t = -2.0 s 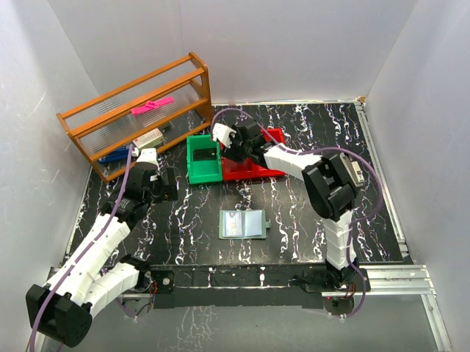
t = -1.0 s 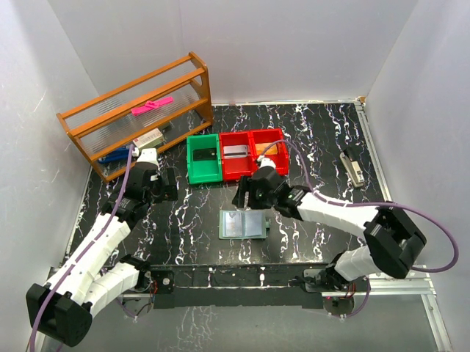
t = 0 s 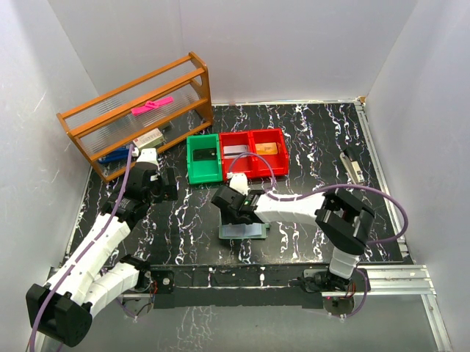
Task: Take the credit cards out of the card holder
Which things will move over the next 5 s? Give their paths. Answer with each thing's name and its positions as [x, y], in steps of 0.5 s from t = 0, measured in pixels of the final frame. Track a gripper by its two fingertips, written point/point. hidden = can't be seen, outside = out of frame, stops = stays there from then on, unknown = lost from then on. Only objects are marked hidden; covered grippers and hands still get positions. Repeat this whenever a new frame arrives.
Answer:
pale green card holder: [243, 224] [239, 224] [238, 224] [238, 224] [237, 224] [236, 224] stops
robot's left gripper: [145, 190]/[173, 188] [145, 190]/[173, 188] [145, 190]/[173, 188] [145, 190]/[173, 188] [145, 190]/[173, 188] [145, 190]/[173, 188] [146, 191]/[174, 189] [149, 191]/[176, 189] [196, 210]/[212, 204] [209, 226]/[221, 221] [218, 227]/[224, 224]
robot's right gripper: [228, 218]/[243, 216] [231, 216]/[236, 215] [229, 212]/[234, 212] [221, 218]/[241, 215] [222, 221]/[238, 218] [222, 220]/[236, 218] [221, 219]/[236, 218] [222, 220]/[236, 219] [222, 217]/[235, 218] stops

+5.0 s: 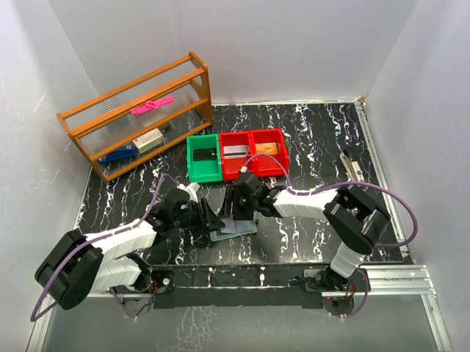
robot's left gripper: [218, 227]/[224, 225] [223, 225]/[225, 224] [223, 225]/[233, 221] [231, 222]/[243, 217] [238, 218]/[252, 215] [222, 217]/[239, 213] [211, 216]/[230, 209] [225, 222]/[242, 216] [225, 219]/[242, 215] [226, 220]/[241, 215] [231, 226]/[241, 223]
robot's right gripper: [219, 216]/[232, 219] [218, 216]/[232, 219] [223, 206]/[243, 211] [242, 202]/[262, 210] [247, 202]/[266, 212] [241, 205]/[254, 211] [235, 213]/[249, 218] [241, 215]/[254, 220] [235, 211]/[248, 216] [240, 216]/[250, 220] [242, 215]/[252, 219]

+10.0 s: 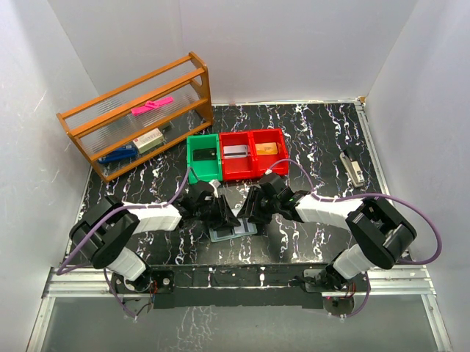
white card with black stripe: [239, 222] [238, 221] [234, 221] [234, 221] [233, 220] [225, 216] [224, 208] [231, 202] [237, 201] stops
robot's left gripper: [235, 226]/[240, 224] [234, 224]/[235, 224] [230, 226]/[231, 226] [231, 226]/[232, 225] [234, 226]/[235, 225] [225, 221]/[226, 221] [222, 213]/[223, 213] [230, 209]/[230, 209] [236, 208]/[236, 208] [232, 204]/[232, 204] [235, 207]/[235, 207]
robot's right gripper: [238, 216]/[248, 220] [238, 216]/[248, 220] [237, 216]/[248, 220] [233, 218]/[243, 222] [234, 217]/[243, 221] [234, 206]/[247, 210] [237, 200]/[250, 203] [243, 192]/[248, 194] [243, 199]/[244, 200] [242, 201]/[242, 201] [240, 200]/[240, 200]

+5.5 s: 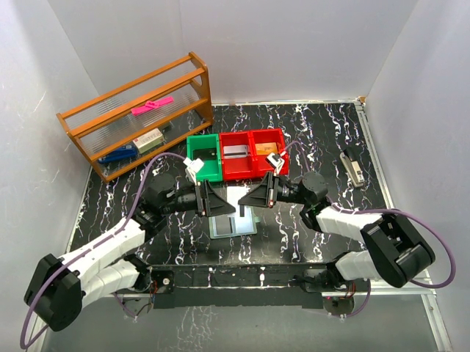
white card with black stripe: [236, 202] [244, 180] [247, 165] hidden hidden hidden hidden hidden hidden hidden hidden
robot's left gripper: [229, 208]/[235, 208] [194, 191]/[217, 192] [154, 187]/[179, 181] [153, 190]/[178, 188] [154, 186]/[179, 185] [154, 186]/[179, 184] [155, 186]/[180, 185] [156, 185]/[181, 184] [158, 186]/[183, 185] stops
robot's right gripper: [238, 200]/[238, 200] [247, 180]/[248, 180] [246, 166]/[247, 165] [239, 155]/[240, 154] [237, 154]/[238, 152] [234, 147]/[235, 145] [235, 147]/[236, 145] [234, 150]/[235, 146] [236, 152]/[239, 142] [236, 153]/[240, 142] [235, 155]/[239, 143]

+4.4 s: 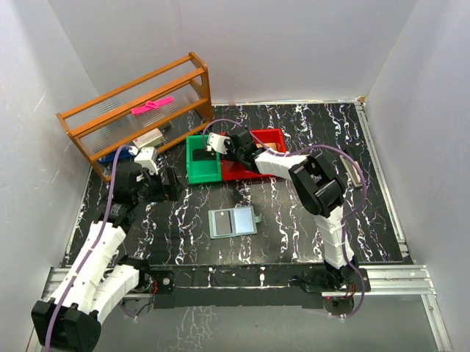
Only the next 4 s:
robot's left gripper: [159, 186]/[184, 186] [161, 187]/[185, 187] [162, 187]/[186, 187] [163, 187]/[186, 188] [161, 190]/[185, 189] [162, 193]/[186, 191] [181, 199]/[200, 194] [199, 213]/[213, 207] [209, 223]/[219, 219]
robot's right gripper: [236, 153]/[240, 142] [235, 154]/[239, 143] [232, 156]/[237, 144] [231, 142]/[242, 130] [243, 135]/[269, 133] [237, 198]/[252, 202] [227, 211]/[239, 216] [224, 221]/[234, 225] [226, 222]/[233, 225]

